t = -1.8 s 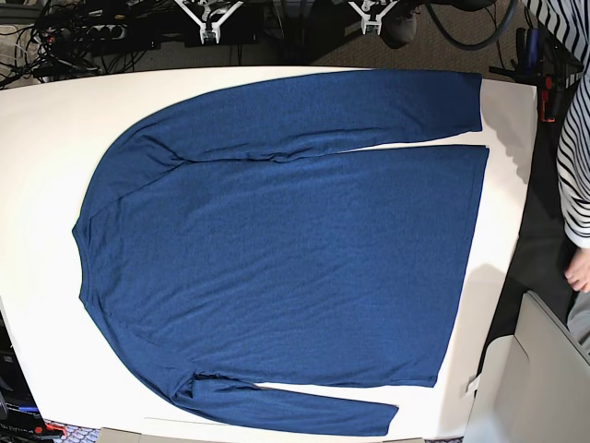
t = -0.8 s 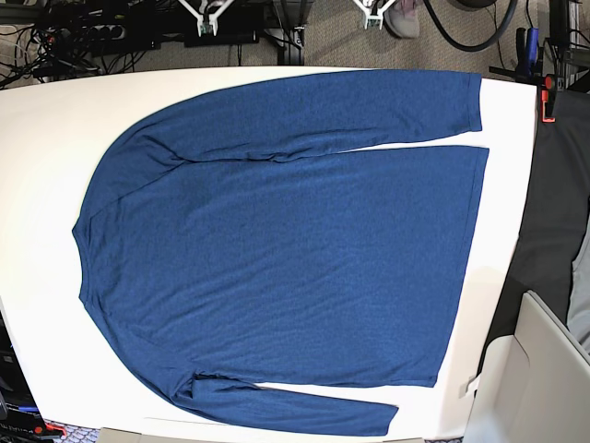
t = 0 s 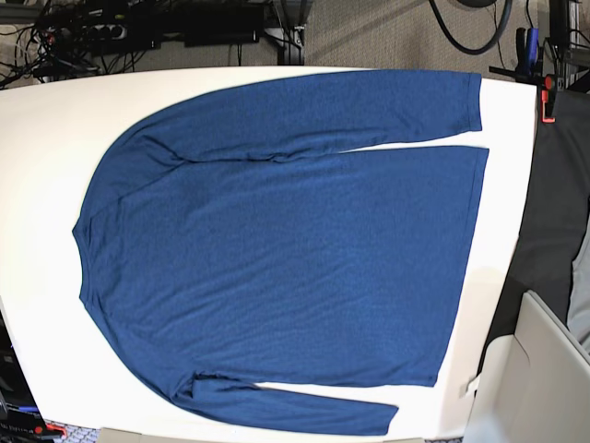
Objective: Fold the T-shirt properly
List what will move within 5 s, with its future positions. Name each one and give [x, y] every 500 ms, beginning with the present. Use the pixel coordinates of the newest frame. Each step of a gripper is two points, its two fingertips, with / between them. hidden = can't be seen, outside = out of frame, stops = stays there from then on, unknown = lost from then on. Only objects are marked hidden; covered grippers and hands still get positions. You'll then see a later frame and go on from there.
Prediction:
robot's left gripper: outside outside [463, 25]/[462, 25] [466, 67]/[465, 67] [478, 108]/[457, 106] [490, 113]/[466, 114] [471, 103]/[449, 105] [453, 104]/[442, 104] [439, 103]/[437, 103] stops
robot's right gripper: outside outside outside [113, 39]/[111, 39] [112, 88]/[98, 91] [108, 111]/[92, 114] [106, 118]/[91, 120] [86, 111]/[72, 110] [120, 115]/[106, 116] [122, 128]/[105, 126] [132, 136]/[110, 129]

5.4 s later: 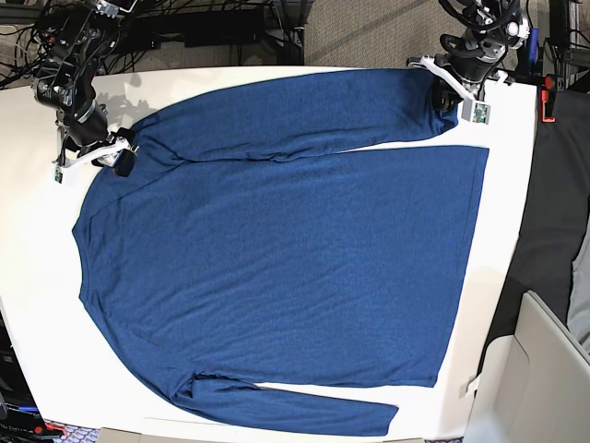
blue long-sleeved T-shirt: [283, 248] [278, 240] [269, 246] [266, 255] [266, 258] [266, 261] [266, 261] [266, 261] [268, 250] [271, 232] [272, 239]
robot's left gripper: [438, 103]/[436, 103] [442, 92]/[440, 92] [462, 151]/[460, 151] [468, 206]/[466, 206] [462, 191]/[460, 191] [473, 170]/[445, 169] [475, 143]/[448, 146] [457, 152]/[437, 155] [452, 139]/[451, 139] [459, 99]/[457, 99] [464, 142]/[463, 142]
robot's right gripper: [134, 161]/[115, 153] [124, 125]/[123, 125] [109, 119]/[108, 119] [116, 134]/[115, 134] [120, 141]/[119, 141] [121, 143]/[120, 143] [123, 145]/[122, 145] [122, 143]/[120, 143] [110, 133]/[109, 132] [109, 103]/[108, 103] [99, 147]/[98, 147]

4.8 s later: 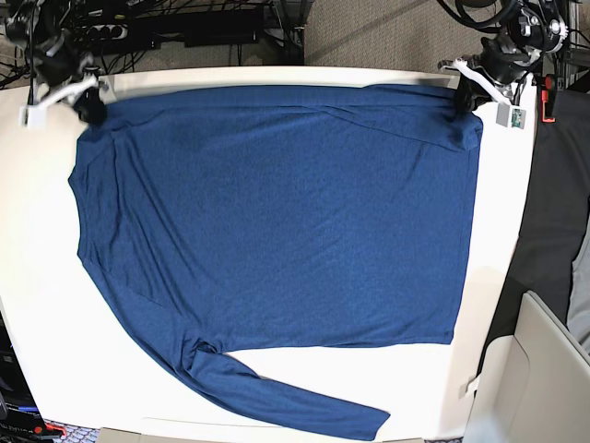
blue long-sleeved T-shirt: [272, 229] [273, 255] [273, 270] [273, 270] [273, 270] [273, 270] [273, 270] [273, 270] [273, 270] [270, 258] [266, 237]
robot's left gripper: [460, 105]/[458, 105] [468, 185]/[466, 184] [465, 210]/[463, 210] [458, 206]/[451, 208] [482, 177]/[467, 180] [468, 173]/[455, 177] [457, 177]/[444, 181] [443, 187]/[442, 187] [445, 187]/[444, 187] [445, 183]/[444, 183] [459, 149]/[458, 149]
robot's right gripper: [105, 117]/[104, 117] [93, 192]/[92, 192] [104, 228]/[104, 228] [118, 235]/[111, 229] [91, 207]/[79, 203] [86, 179]/[73, 175] [85, 176]/[72, 172] [83, 175]/[70, 171] [92, 183]/[80, 175] [93, 184]/[91, 183] [71, 149]/[69, 148]

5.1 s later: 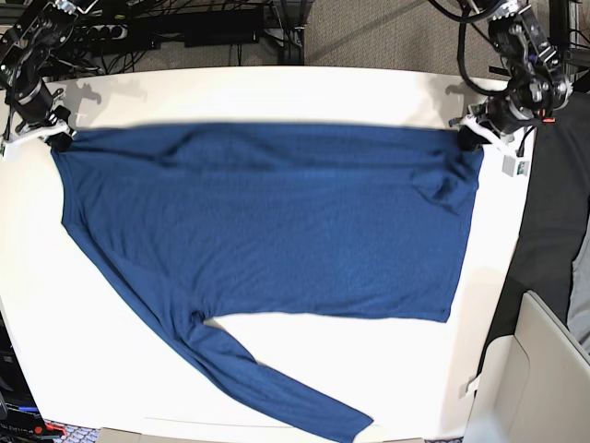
blue long-sleeved T-shirt: [265, 234] [262, 213] [259, 195] stops
robot's left gripper: [463, 144]/[462, 144] [464, 104]/[463, 104] [469, 96]/[459, 96] [500, 106]/[485, 105] [527, 121]/[512, 122] [511, 197]/[495, 197] [467, 265]/[451, 266] [452, 276]/[435, 279] [459, 270]/[441, 277] [441, 267]/[422, 273] [411, 265]/[410, 265]
robot's right gripper: [71, 143]/[70, 142] [53, 112]/[52, 111] [50, 118]/[40, 110] [27, 112]/[18, 102] [1, 133]/outside [2, 176]/outside [73, 237]/[55, 236] [97, 263]/[79, 262] [97, 262]/[79, 261] [97, 262]/[79, 262] [98, 269]/[80, 268]

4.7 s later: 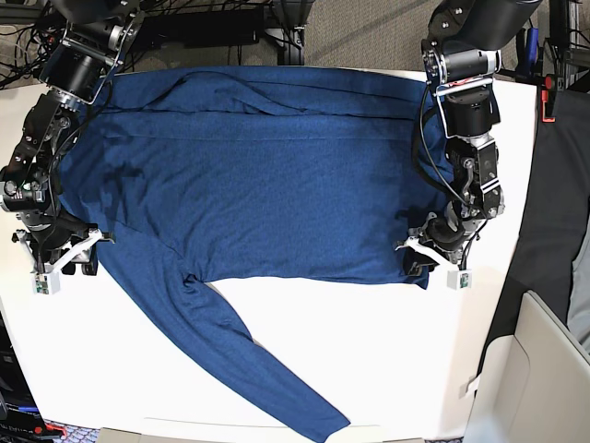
blue long-sleeved T-shirt: [257, 194] [256, 194] [256, 193] [255, 192] [255, 192] [255, 187] [250, 172] [244, 159] [241, 156] [239, 153] [237, 151]
robot's left gripper: [416, 266]/[403, 268] [412, 264]/[410, 264] [414, 261]/[413, 261] [416, 254]/[415, 254] [415, 254]/[414, 254] [421, 258]/[419, 258] [430, 233]/[429, 232] [434, 198]/[432, 198] [431, 174]/[430, 174] [439, 165]/[438, 165] [454, 155]/[439, 151]
robot's right gripper: [97, 264]/[79, 264] [101, 273]/[85, 271] [133, 272]/[116, 274] [115, 272]/[98, 271] [120, 262]/[113, 262] [103, 239]/[102, 239] [77, 211]/[77, 211] [60, 169]/[59, 169] [64, 154]/[63, 154] [53, 148]/[52, 148] [46, 169]/[32, 169]

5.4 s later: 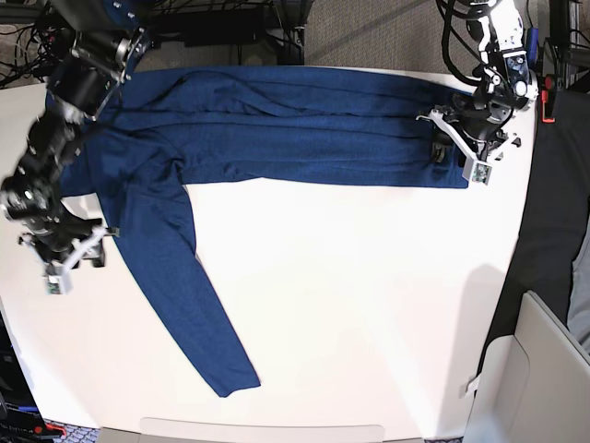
blue long-sleeved T-shirt: [237, 151] [237, 151] [238, 150] [244, 146] [249, 141] [253, 138] [254, 137] stops
robot's left gripper: [458, 162]/[435, 156] [460, 164]/[436, 158] [460, 168]/[436, 162] [476, 179]/[452, 175] [479, 176]/[455, 173] [475, 174]/[450, 171] stops
robot's right gripper: [101, 254]/[79, 256] [157, 280]/[137, 283] [162, 279]/[156, 279] [170, 248]/[169, 248] [213, 196]/[212, 196] [271, 140]/[270, 140] [285, 120]/[274, 134] [197, 211]/[173, 226] [198, 219]/[177, 231] [213, 221]/[212, 221] [281, 219]/[280, 220]

